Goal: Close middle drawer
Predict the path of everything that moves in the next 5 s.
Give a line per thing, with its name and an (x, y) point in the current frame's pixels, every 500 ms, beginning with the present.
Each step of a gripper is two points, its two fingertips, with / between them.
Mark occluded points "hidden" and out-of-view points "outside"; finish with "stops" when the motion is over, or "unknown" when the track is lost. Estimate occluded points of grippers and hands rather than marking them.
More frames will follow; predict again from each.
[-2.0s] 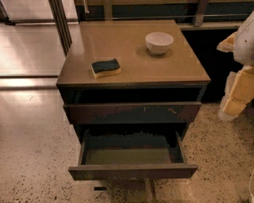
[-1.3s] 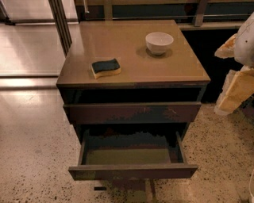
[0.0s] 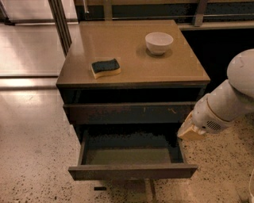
robot gripper: (180, 137)/(179, 133) (180, 142)/(179, 138) (181, 165)/(180, 161) (182, 192)/(181, 189) (182, 200)/(181, 196) (179, 199)/(179, 195) (172, 194)/(171, 190) (168, 186)/(168, 182) (166, 180)/(166, 176) (166, 180)/(166, 176) (167, 178)/(166, 174)

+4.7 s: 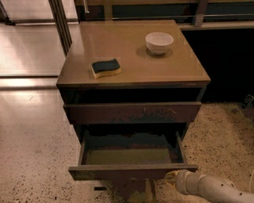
dark grey drawer: (133, 155) (133, 153) (133, 151) (132, 147) (132, 143) (132, 139) (132, 135) (132, 132) (131, 130) stops
robot gripper: (166, 180)/(166, 176) (167, 177)/(166, 173) (167, 173)/(167, 169) (165, 169)/(165, 165) (163, 165)/(163, 161) (162, 158)/(162, 154) (162, 152)/(162, 148) (162, 148)/(162, 144) (162, 144)/(162, 141) (161, 145)/(161, 142) (162, 149)/(162, 146)

